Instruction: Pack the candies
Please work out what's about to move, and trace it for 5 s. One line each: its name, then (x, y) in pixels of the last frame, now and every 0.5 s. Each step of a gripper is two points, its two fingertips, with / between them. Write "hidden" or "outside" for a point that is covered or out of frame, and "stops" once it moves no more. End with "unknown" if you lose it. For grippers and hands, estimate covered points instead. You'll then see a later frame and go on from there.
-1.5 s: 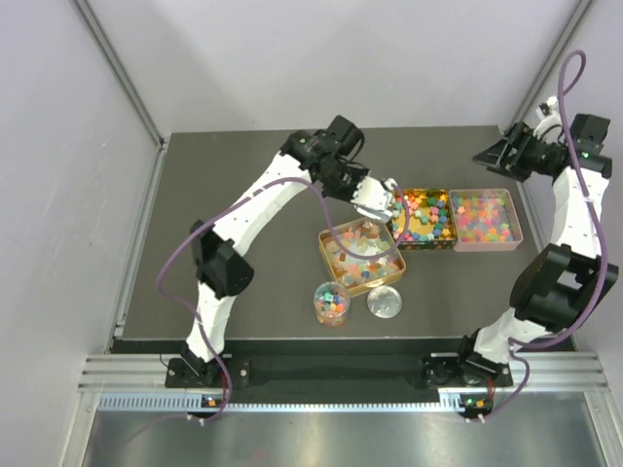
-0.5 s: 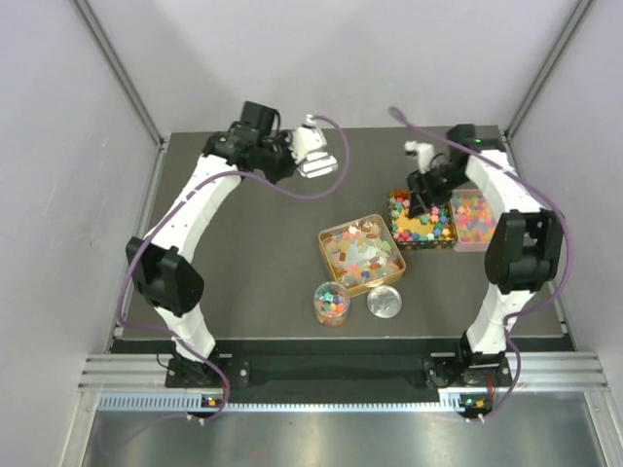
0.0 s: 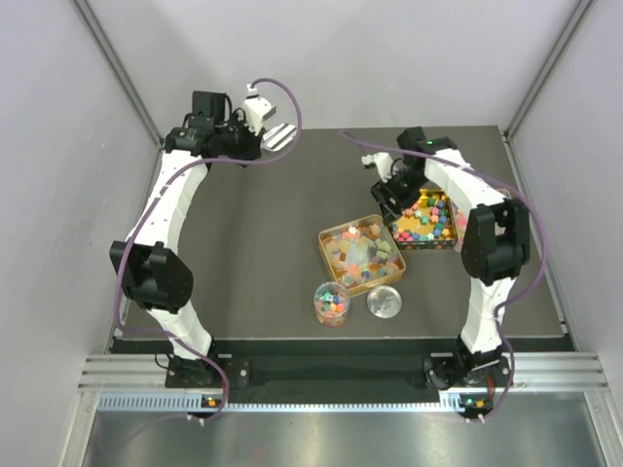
gold tin of pastel candies: (361, 255) (363, 252) (365, 249) (360, 247) (338, 237) (312, 243) (308, 247) stops
dark tin of bright candies: (422, 219) (416, 210) (411, 201) (410, 205) (400, 211) (377, 221) (371, 223) stops
metal scoop: (271, 141) (272, 137) (272, 132) (276, 130) (278, 136) (277, 140) (312, 163) (342, 187) (354, 207) (361, 215) (367, 217)
robot's left gripper: (258, 153)/(260, 155) (260, 145)/(262, 146) (261, 144)/(263, 146) (264, 142)/(266, 144) (265, 146)/(267, 147) (263, 152)/(265, 154) (268, 159)/(269, 161) (338, 200)/(336, 203) (337, 196)/(335, 198) (337, 188)/(335, 189) (344, 198)/(342, 200)
robot's right gripper: (385, 224)/(397, 213) (384, 231)/(396, 220) (378, 214)/(380, 214) (381, 214)/(381, 214) (367, 211)/(367, 211) (336, 218)/(345, 218) (366, 183)/(388, 183) (409, 197)/(425, 193) (426, 239)/(440, 229) (421, 261)/(432, 251) (414, 258)/(424, 250)

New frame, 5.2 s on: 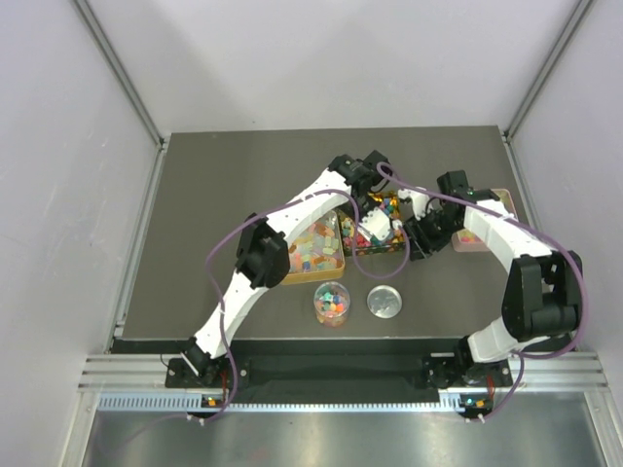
metal scoop: (370, 220) (371, 222) (369, 211) (367, 199) (353, 191) (351, 203) (357, 214) (362, 220) (368, 223) (376, 222) (371, 210)
robot's left gripper: (348, 209)/(346, 211) (346, 218)/(344, 220) (351, 209)/(351, 212) (347, 203)/(347, 205) (325, 181)/(325, 184) (317, 182)/(316, 184) (320, 184)/(319, 186) (319, 187)/(317, 188) (339, 201)/(337, 203) (343, 212)/(342, 214) (340, 216)/(340, 218)
robot's right gripper: (411, 258)/(421, 250) (410, 254)/(421, 247) (406, 244)/(418, 237) (403, 234)/(414, 226) (419, 240)/(431, 232) (418, 233)/(431, 225) (418, 232)/(431, 225) (421, 248)/(434, 241) (419, 255)/(432, 248) (417, 249)/(430, 242) (415, 252)/(428, 246)

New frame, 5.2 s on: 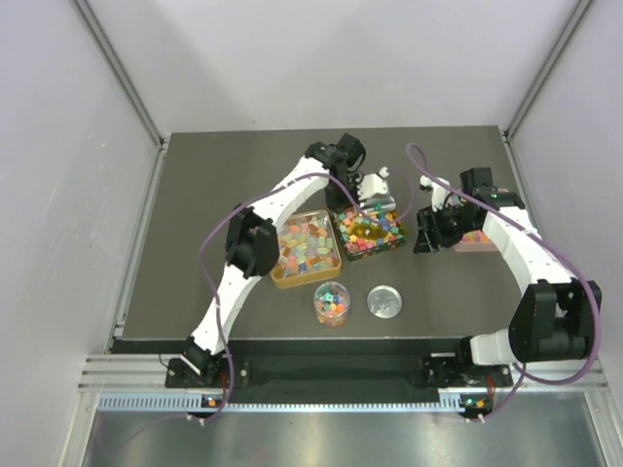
metal scoop: (369, 205) (360, 170) (309, 232) (317, 267) (315, 253) (287, 202) (252, 208) (254, 228) (224, 228) stops
robot's left gripper: (340, 211)/(340, 213) (325, 175)/(325, 178) (270, 215)/(268, 217) (283, 247)/(281, 249) (283, 244)/(281, 246) (246, 202)/(247, 204) (235, 232)/(237, 233) (241, 250)/(242, 251) (214, 247)/(216, 247) (213, 215)/(238, 223) (253, 261)/(261, 265)
robot's right gripper: (416, 250)/(428, 245) (422, 244)/(434, 237) (425, 231)/(439, 222) (430, 231)/(445, 220) (431, 242)/(446, 231) (416, 250)/(428, 239) (397, 201)/(407, 193) (384, 207)/(394, 201) (380, 206)/(390, 200) (379, 208)/(389, 201) (382, 214)/(392, 207)

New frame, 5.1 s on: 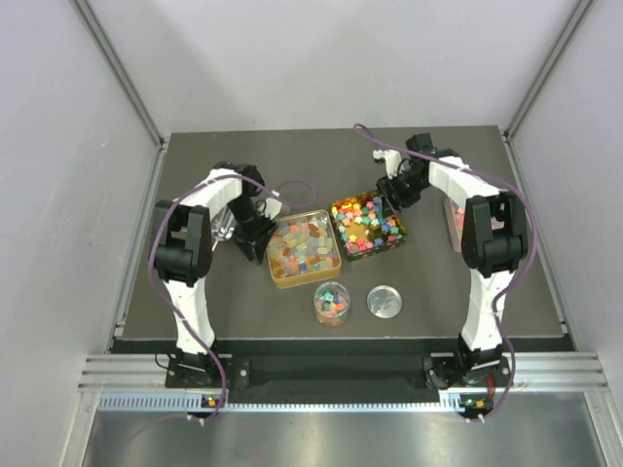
gold tin of pastel candies: (302, 249) (315, 244) (317, 243) (317, 244) (316, 244) (316, 244) (316, 244) (317, 225) (317, 202) stops
dark tin of bright candies: (369, 225) (376, 221) (373, 213) (372, 214) (372, 214) (372, 214) (372, 214) (375, 206) (378, 196) stops
robot's left gripper: (253, 261)/(261, 264) (267, 250)/(275, 253) (289, 206)/(299, 211) (282, 179)/(301, 190) (242, 146)/(267, 157) (238, 155)/(263, 167) (235, 155)/(261, 166) (235, 155)/(261, 166) (233, 155)/(259, 167) (227, 150)/(257, 162) (259, 188)/(282, 188)
robot's right gripper: (383, 217)/(394, 210) (393, 217)/(399, 213) (391, 203)/(396, 200) (389, 195)/(401, 186) (348, 205)/(354, 201) (338, 214)/(344, 211) (333, 217)/(343, 212) (338, 208)/(338, 208) (343, 187)/(346, 187) (335, 167)/(357, 161) (386, 264)/(387, 252)

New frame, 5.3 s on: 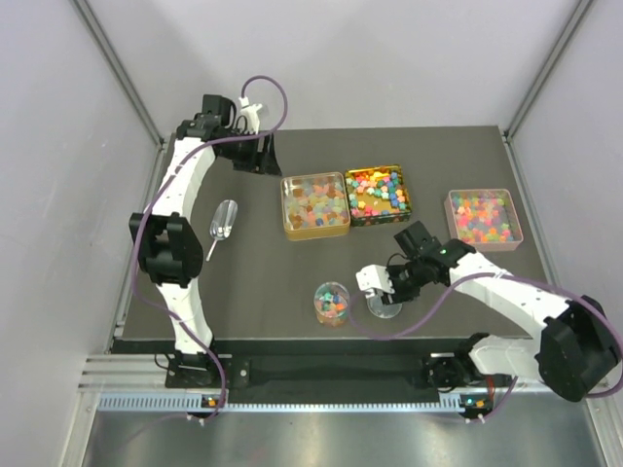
round silver lid: (385, 302) (385, 302) (385, 302) (387, 299) (385, 231) (380, 167) (361, 228) (345, 283) (337, 298) (326, 307) (315, 343)
robot's left gripper: (263, 172)/(281, 174) (260, 173)/(279, 176) (256, 173)/(275, 176) (255, 170)/(275, 174) (255, 170)/(274, 173) (241, 147)/(261, 151) (241, 169)/(259, 173) (232, 165)/(251, 171) (229, 174)/(249, 180) (228, 176)/(248, 183) (213, 190)/(242, 201)
robot's right gripper: (389, 300)/(385, 287) (393, 313)/(388, 305) (393, 313)/(390, 309) (398, 315)/(395, 310) (395, 299)/(395, 299) (379, 187)/(379, 187) (357, 231)/(357, 231) (347, 282)/(347, 282) (337, 296)/(337, 296) (331, 283)/(331, 285) (341, 258)/(340, 258)

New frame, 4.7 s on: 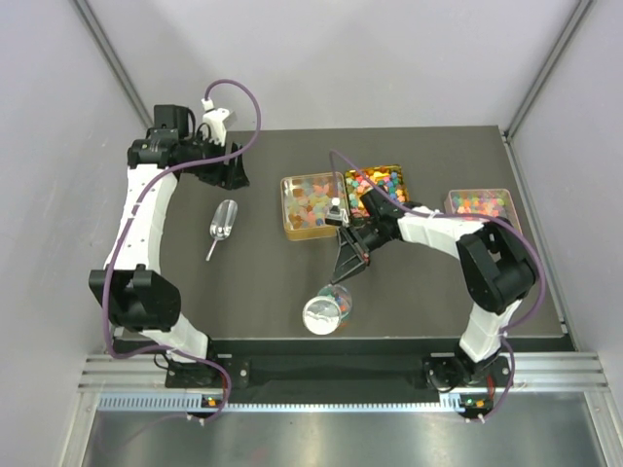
round silver lid: (321, 315) (312, 359) (311, 359) (312, 357) (313, 354) (313, 352) (310, 323) (306, 281) (314, 284) (319, 291) (322, 293)
robot's left gripper: (229, 176)/(249, 183) (206, 205)/(236, 216) (191, 197)/(225, 205) (188, 198)/(222, 206) (187, 201)/(221, 209) (181, 201)/(216, 208) (180, 189)/(215, 195) (208, 190)/(236, 197) (211, 197)/(238, 204) stops
robot's right gripper: (331, 280)/(331, 281) (340, 268)/(339, 265) (348, 332)/(344, 327) (331, 347)/(326, 343) (334, 356)/(328, 353) (332, 361)/(332, 360) (281, 296)/(281, 296) (306, 269)/(306, 269) (319, 287)/(319, 287) (320, 291)/(320, 291) (319, 275)/(319, 276)

